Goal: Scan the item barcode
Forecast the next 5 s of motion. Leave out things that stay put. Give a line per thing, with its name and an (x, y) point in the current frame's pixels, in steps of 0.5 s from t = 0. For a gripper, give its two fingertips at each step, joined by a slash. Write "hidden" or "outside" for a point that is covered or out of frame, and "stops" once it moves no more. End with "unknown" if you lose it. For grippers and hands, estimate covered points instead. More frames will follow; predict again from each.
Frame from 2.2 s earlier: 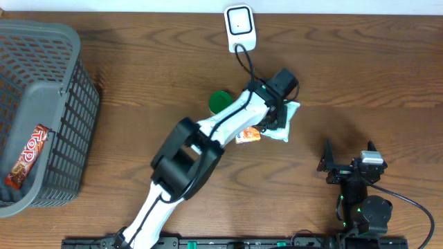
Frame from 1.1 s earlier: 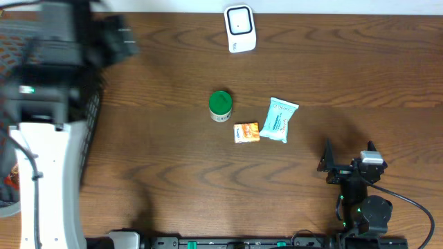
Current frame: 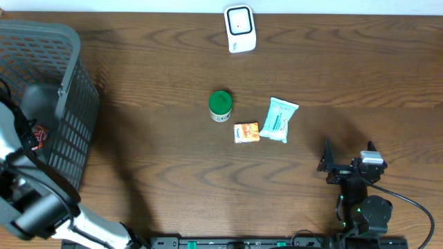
red candy bar: (27, 156) (27, 156) (27, 156) (28, 147) (31, 111) (34, 49) (131, 38) (218, 57) (222, 70) (222, 68) (242, 79)
robot's left gripper: (33, 160)/(17, 132) (33, 153)/(17, 125) (36, 154)/(20, 128) (36, 148)/(34, 143) (47, 104)/(46, 102) (25, 43)/(24, 41) (152, 38)/(153, 37) (226, 69)/(226, 68) (226, 73)/(226, 72) (225, 73)/(226, 72) (239, 85)/(239, 85)

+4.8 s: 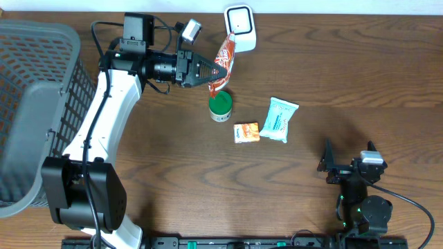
red candy bar: (222, 65) (272, 100) (271, 109) (258, 106) (245, 125) (254, 131) (266, 140) (269, 168) (269, 176) stops
robot's left gripper: (226, 73)/(226, 73) (271, 112)/(271, 112) (272, 117)/(272, 116) (262, 111)/(263, 110) (241, 137)/(242, 137) (260, 137)/(261, 137) (268, 150)/(268, 149) (263, 156)/(276, 138) (244, 162)/(269, 152) (245, 153)/(275, 154) (248, 147)/(278, 147)

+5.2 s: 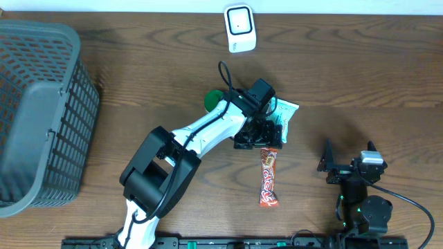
red candy bar: (269, 176) (269, 177) (269, 177) (269, 177) (260, 169) (226, 135) hidden (215, 132) stops
small orange box: hidden (245, 130) hidden hidden hidden (245, 124) hidden hidden hidden (243, 121) (242, 120)
robot's left gripper: (254, 148)/(281, 148) (256, 152)/(282, 151) (257, 155)/(285, 153) (264, 160)/(270, 159) (253, 155)/(254, 156) (222, 102)/(223, 102) (206, 104)/(240, 109) (203, 116)/(228, 124) (209, 124)/(231, 134) (210, 130)/(233, 140) (212, 126)/(232, 138)

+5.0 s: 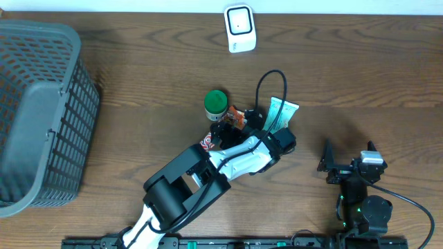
red candy bar: (217, 131) (218, 130) (215, 130) (213, 134) (214, 134) (216, 130) (207, 130) hidden (256, 156) (269, 173) (281, 183)
robot's left gripper: (212, 126)/(232, 138) (218, 135)/(221, 137) (215, 136)/(216, 137) (227, 124)/(241, 130) (208, 131)/(229, 148) (206, 120)/(224, 135) (212, 137)/(213, 138) (242, 135)/(243, 135) (266, 155)/(267, 155) (266, 164)/(275, 168) (261, 133)/(283, 148)
robot's right gripper: (328, 140)/(366, 142) (328, 140)/(366, 142) (328, 140)/(366, 142) (328, 140)/(366, 142) (327, 140)/(364, 143) (327, 140)/(364, 143) (327, 140)/(364, 143) (327, 140)/(364, 143) (329, 138)/(360, 145) (327, 139)/(357, 147) (328, 139)/(357, 148)

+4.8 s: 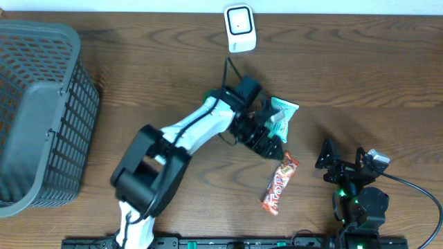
red candy bar: (280, 183) (282, 183) (282, 183) (282, 183) (282, 183) (282, 183) (282, 183) (282, 183) (279, 182) (265, 177) (227, 174)
robot's left gripper: (263, 148)/(282, 159) (249, 131)/(273, 145) (215, 62)/(250, 79) (177, 55)/(217, 67) (159, 48)/(201, 59) (158, 51)/(200, 62) (154, 57)/(196, 67) (154, 61)/(196, 71) (153, 65)/(195, 74) (153, 68)/(195, 77) (135, 66)/(180, 74)
robot's right gripper: (328, 139)/(357, 148) (325, 139)/(353, 146) (297, 150)/(311, 152) (291, 155)/(302, 149) (310, 152)/(343, 160) (270, 184)/(307, 180) (255, 194)/(286, 184) (259, 205)/(284, 193) (269, 203)/(283, 195) (276, 198)/(276, 198) (229, 187)/(229, 187)

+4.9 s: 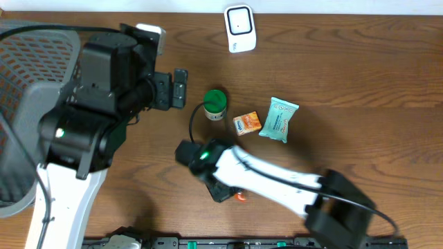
red candy bar: (234, 173) (198, 177) (210, 180) (223, 175) (235, 167) (235, 167) (236, 168) (240, 171) stops
robot's left gripper: (142, 66)/(186, 75) (114, 72)/(165, 80) (119, 73)/(168, 81) (125, 79)/(172, 86) stops
robot's right gripper: (235, 190)/(235, 190) (204, 188)/(204, 188) (219, 194)/(219, 194) (247, 184)/(251, 184) (262, 176)/(262, 176) (246, 167)/(246, 167) (235, 167)/(235, 167) (241, 176)/(241, 176) (236, 178)/(236, 178) (240, 183)/(241, 183) (228, 166)/(249, 160)

